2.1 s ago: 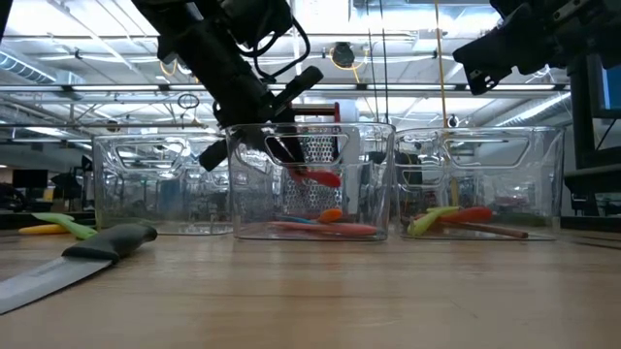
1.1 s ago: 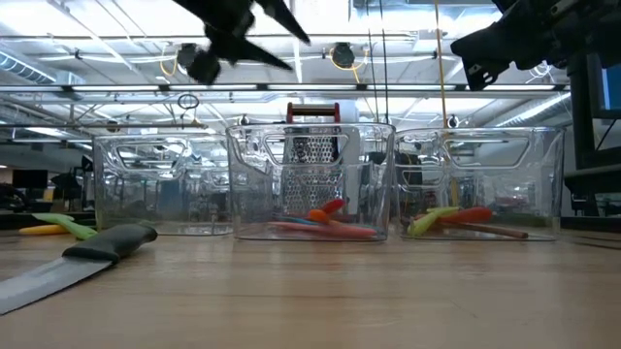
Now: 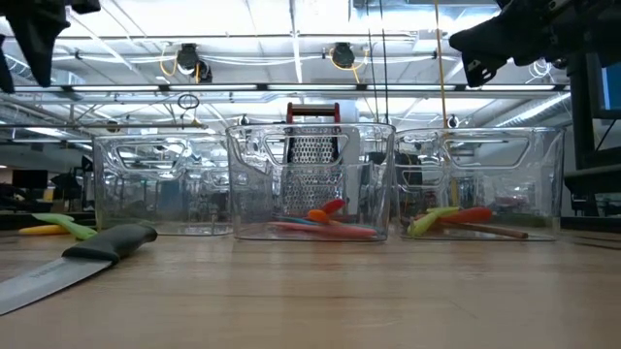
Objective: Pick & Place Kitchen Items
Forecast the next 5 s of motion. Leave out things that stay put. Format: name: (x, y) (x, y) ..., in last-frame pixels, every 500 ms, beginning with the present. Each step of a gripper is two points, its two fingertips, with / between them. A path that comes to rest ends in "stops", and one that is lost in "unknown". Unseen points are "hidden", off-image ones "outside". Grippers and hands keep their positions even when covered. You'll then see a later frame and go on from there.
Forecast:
robot's left gripper: (10, 93)/(44, 89) outside/(22, 106) (23, 153)/(56, 150) (46, 153)/(71, 150) (65, 157)/(88, 154) (73, 160)/(92, 163) (58, 171)/(77, 175) (52, 174)/(70, 177) (34, 196)/(50, 201) (41, 199)/(61, 202) (34, 211)/(58, 212)

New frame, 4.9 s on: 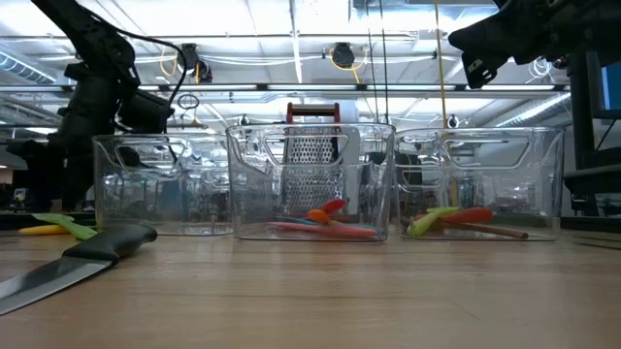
robot's left gripper: (35, 205)/(59, 206) (32, 216)/(57, 217) (33, 215)/(56, 215) (33, 215)/(54, 214) (38, 217)/(55, 217) (44, 218)/(47, 218) (43, 214)/(56, 216) (64, 199)/(80, 198) (70, 192)/(75, 190) (37, 190)/(55, 183) (56, 191)/(81, 187)

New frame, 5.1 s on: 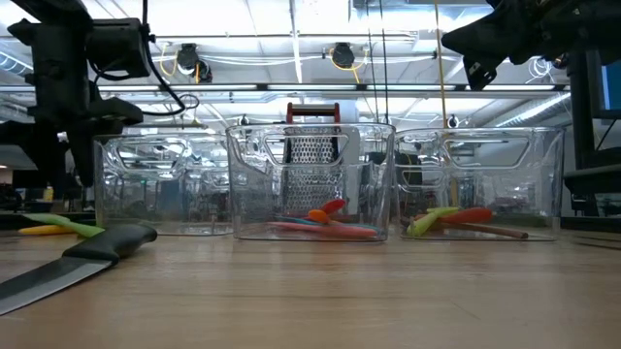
green spatula: (65, 224) (65, 224) (65, 224) (65, 224) (65, 224) (65, 224) (66, 223) (68, 222) (58, 220) (49, 218) (39, 216)
robot's left gripper: (59, 190)/(85, 186) (54, 189)/(84, 184) (53, 188)/(88, 183) (24, 191)/(66, 187) (19, 200)/(61, 196) (11, 212)/(54, 208) (7, 219)/(50, 217) (21, 235)/(63, 229) (26, 231)/(61, 226) (41, 226)/(45, 225) (52, 217)/(55, 216)
robot's right gripper: (442, 41)/(442, 41) (442, 41)/(442, 41) (443, 47)/(443, 47) (450, 68)/(450, 68) (450, 69)/(450, 69) (450, 70)/(450, 70) (451, 71)/(451, 71) (451, 70)/(451, 70) (448, 63)/(448, 63) stops

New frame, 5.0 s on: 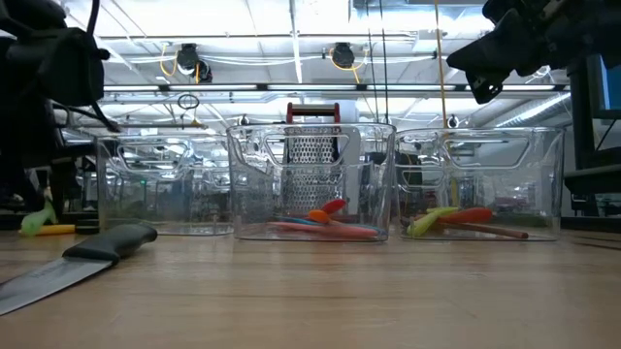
green spatula: (39, 216) (24, 201) (27, 170) (63, 49) hidden hidden (304, 5) (303, 7) (304, 8) (311, 15) (314, 32)
robot's left gripper: (52, 217)/(55, 216) (62, 205)/(63, 205) (69, 183)/(70, 182) (109, 78)/(110, 77) outside outside outside outside outside outside outside
robot's right gripper: (447, 60)/(447, 60) (445, 54)/(445, 54) (444, 50)/(444, 50) (444, 50)/(444, 50) outside outside outside outside/(323, 9) outside/(319, 11) outside/(317, 5) outside/(314, 13)

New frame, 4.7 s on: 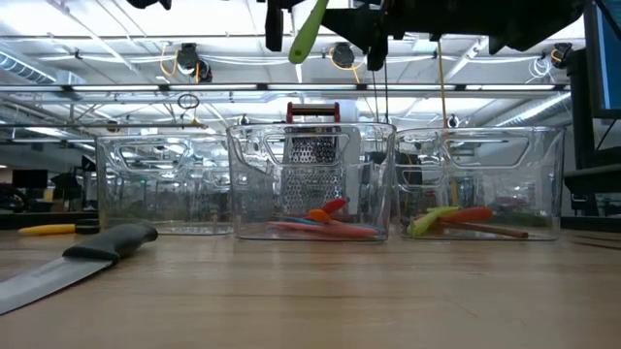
green spatula: (315, 18) (313, 41) (319, 60) (325, 80) (329, 96) (326, 105) (318, 144) (319, 175) (321, 184) (329, 216) (329, 216)
robot's left gripper: outside outside outside (338, 19)/outside (297, 53)/(304, 31) (262, 29)/(264, 5) outside outside outside (226, 8)/outside (126, 101)/(135, 72)
robot's right gripper: outside/(314, 15) (314, 5)/(314, 7) (313, 17)/(313, 18) (312, 40)/(312, 41) (319, 90)/(320, 91) (315, 89)/(316, 91) (306, 140)/(307, 141) (303, 163)/(305, 165) (302, 162)/(308, 169) (306, 97)/(311, 112) (381, 35)/(381, 36)

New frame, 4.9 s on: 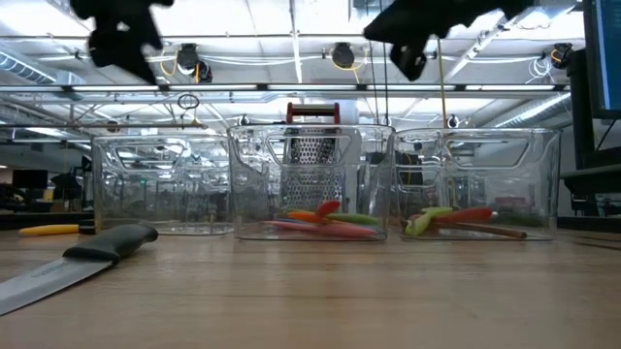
robot's left gripper: (159, 84)/(161, 51) (47, 115)/(71, 97) outside/(20, 163) (28, 190)/(45, 185) (28, 215)/(43, 216) (46, 213)/(60, 217) (43, 238)/(58, 241) (43, 239)/(56, 242) (46, 240)/(52, 241) (33, 233)/(39, 233) (22, 234)/(30, 233)
robot's right gripper: (363, 33)/(363, 35) (429, 23)/(429, 23) outside outside outside outside stops

